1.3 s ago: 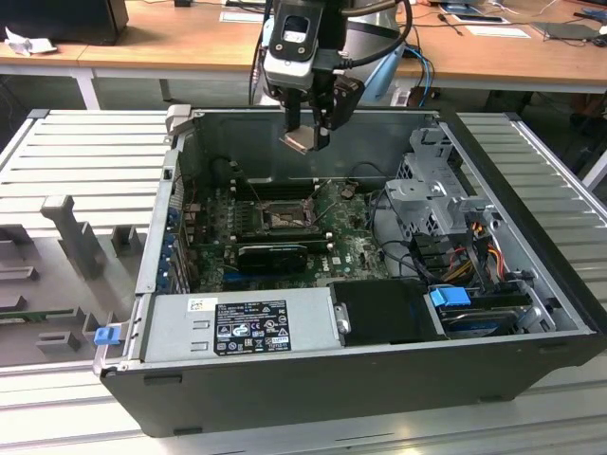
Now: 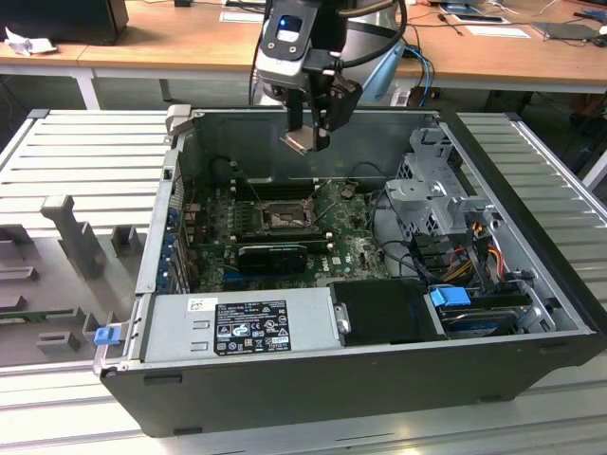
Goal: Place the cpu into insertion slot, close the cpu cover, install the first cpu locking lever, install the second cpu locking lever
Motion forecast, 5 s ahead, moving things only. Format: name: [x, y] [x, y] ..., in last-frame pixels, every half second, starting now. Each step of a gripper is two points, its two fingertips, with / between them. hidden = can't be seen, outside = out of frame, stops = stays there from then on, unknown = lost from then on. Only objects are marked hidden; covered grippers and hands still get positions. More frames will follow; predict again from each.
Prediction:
gripper: [319, 150]/[297, 134] [319, 151]/[297, 134] [319, 151]/[298, 134] [318, 154]/[298, 136] [318, 156]/[298, 139] [318, 158]/[298, 140] [318, 158]/[298, 141] [318, 159]/[299, 141] [317, 160]/[300, 141] stops

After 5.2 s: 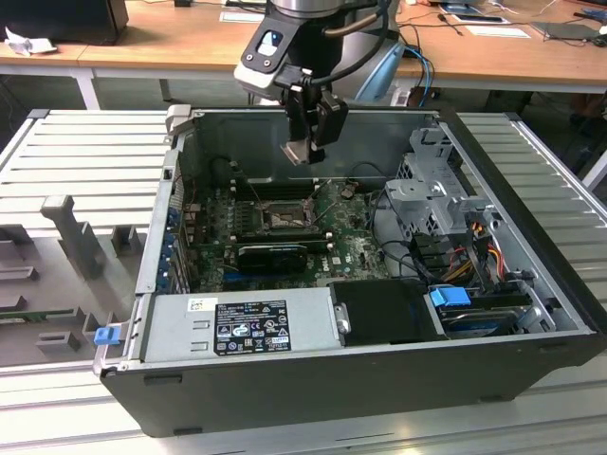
square silver CPU: [302, 151] [302, 151] [302, 152] [302, 153] [302, 154] [302, 155] [302, 156] [303, 159] stops
gripper: [314, 163]/[299, 144] [314, 165]/[299, 146] [314, 165]/[299, 146] [314, 166]/[300, 147] [313, 166]/[300, 147] [313, 167]/[300, 148] [312, 170]/[302, 150] [311, 172]/[303, 152] stops

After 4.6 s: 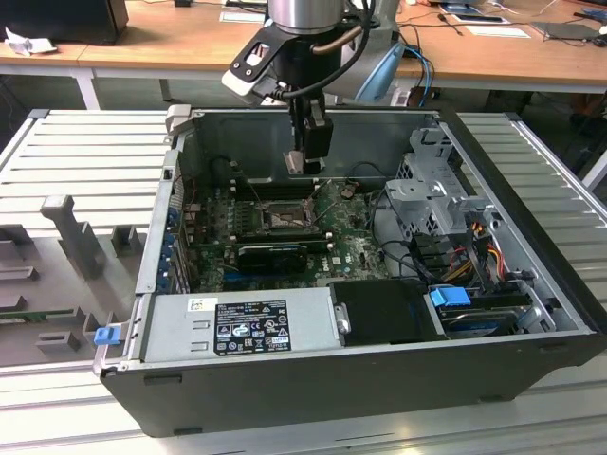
square silver CPU: [303, 161] [304, 164] [304, 169] [304, 174] [304, 177] [304, 181] [303, 183] [303, 186] [303, 188] [303, 191] [302, 194]
gripper: [311, 175]/[304, 155] [309, 177]/[305, 156] [308, 182]/[306, 161] [308, 188]/[305, 167] [307, 192]/[305, 172] [307, 195]/[305, 174] [307, 197]/[305, 177] [306, 199]/[304, 178] [306, 201]/[304, 180] [305, 205]/[304, 184] [305, 208]/[303, 187]

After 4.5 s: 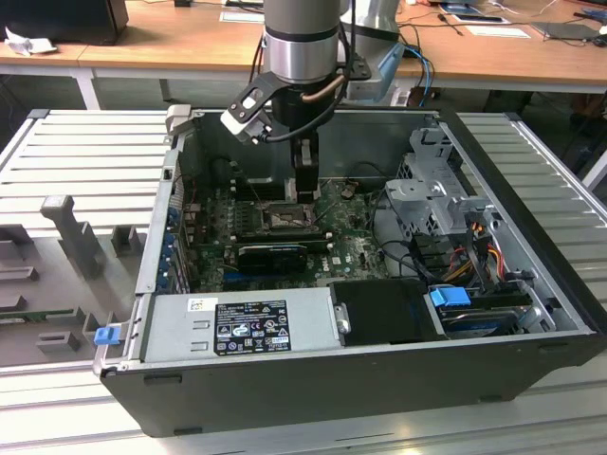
square silver CPU: [303, 191] [302, 194] [301, 197] [301, 200] [300, 203] [300, 206] [296, 205] [292, 204] [287, 203] stops
gripper: [305, 205]/[304, 184] [305, 208]/[303, 187] [305, 211]/[303, 190] [303, 216]/[301, 195] [303, 217]/[301, 197] [303, 220]/[301, 199] [301, 220]/[299, 199] [295, 217]/[293, 197] [290, 215]/[288, 196] [288, 218]/[286, 198] [287, 222]/[285, 202]

